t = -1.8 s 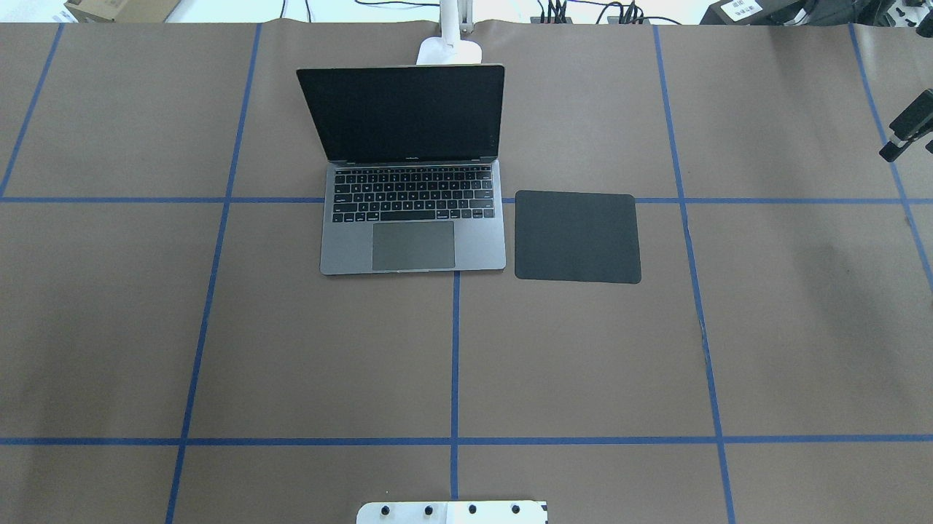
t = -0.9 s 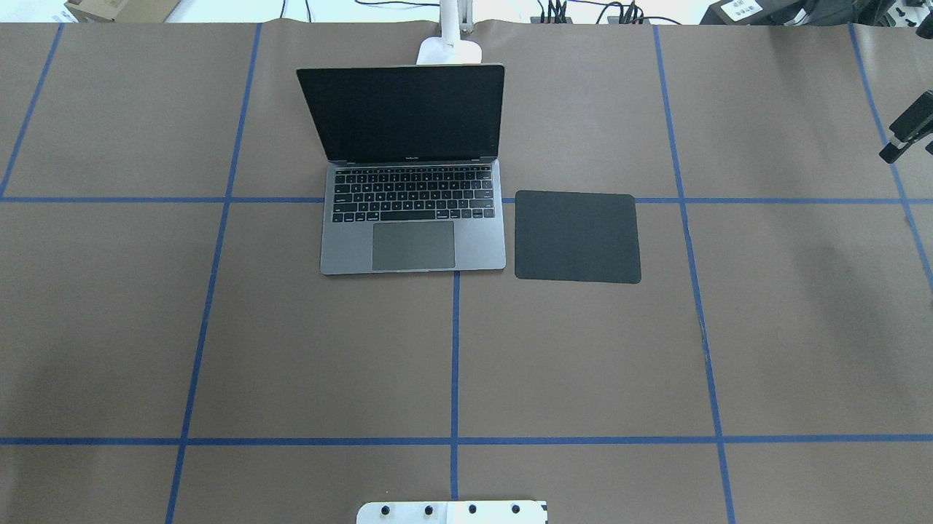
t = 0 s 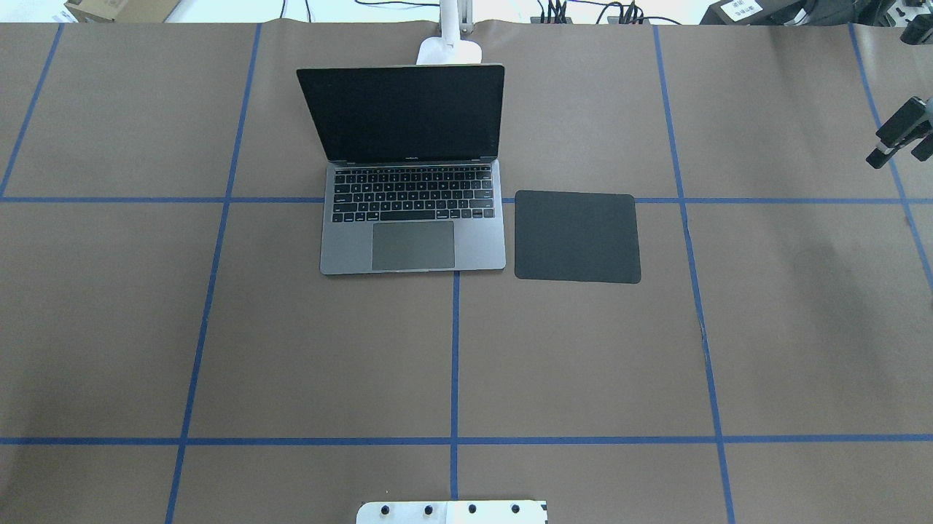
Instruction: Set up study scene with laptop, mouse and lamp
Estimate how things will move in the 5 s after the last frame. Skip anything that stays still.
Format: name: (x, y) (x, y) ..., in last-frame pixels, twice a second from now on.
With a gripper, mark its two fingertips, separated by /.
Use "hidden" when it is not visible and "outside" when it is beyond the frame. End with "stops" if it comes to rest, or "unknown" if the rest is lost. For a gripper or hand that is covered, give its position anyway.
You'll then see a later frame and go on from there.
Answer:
robot's left gripper: outside/(1, 505) outside outside/(1, 518) outside outside outside outside outside outside outside outside
robot's right gripper: (874, 164)/(916, 157) (870, 165)/(912, 158) (867, 165)/(909, 158) (864, 164)/(906, 156) (864, 162)/(907, 154) (864, 162)/(908, 154) (864, 161)/(908, 153) (864, 159)/(908, 151) (863, 159)/(908, 152) (859, 164)/(904, 157) (852, 171)/(896, 163)

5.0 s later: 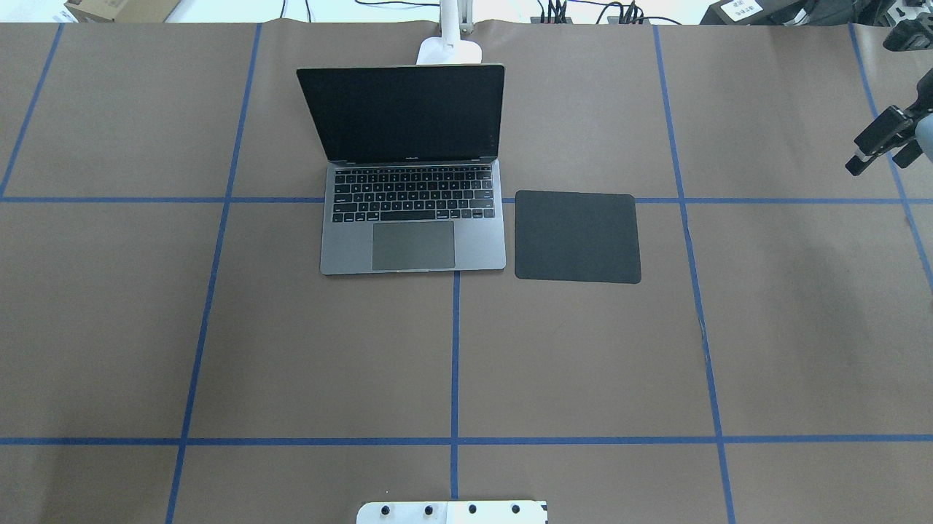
white computer mouse: hidden (83, 520) (135, 493) (213, 450) (299, 402) (386, 354) (473, 303) (546, 260) (573, 241) stops
robot's left gripper: outside outside (159, 487)/(191, 473) (228, 442)/(260, 429) (299, 398)/(332, 389) (384, 349)/(419, 344) (479, 295)/(513, 293) (537, 255)/(570, 256) (560, 236)/(593, 237) stops
robot's right gripper: (852, 171)/(896, 163) (848, 173)/(892, 166) (844, 178)/(888, 171) (840, 177)/(884, 171) (839, 176)/(883, 169) (839, 176)/(881, 168) (838, 175)/(880, 166) (835, 171)/(878, 163) (831, 166)/(875, 160) stops

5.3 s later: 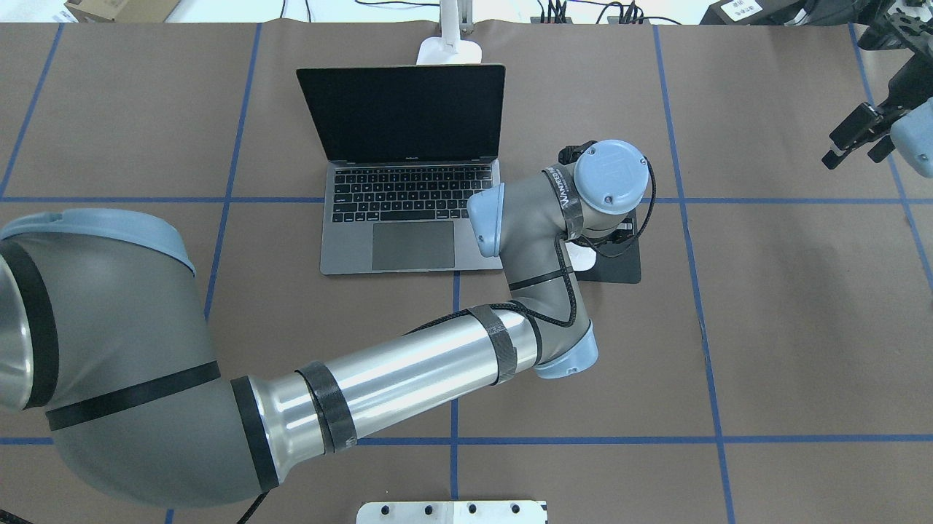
robot's left gripper: (567, 236)/(599, 237) (567, 237)/(600, 238) (564, 236)/(602, 237) (565, 224)/(617, 223) (463, 214)/(518, 212) (237, 206)/(290, 217) outside/(32, 199) outside outside outside outside
robot's right gripper: (829, 164)/(873, 157) (829, 163)/(873, 157) (829, 163)/(873, 157) (829, 163)/(873, 156) (840, 153)/(885, 146) (904, 135)/outside outside outside outside outside outside

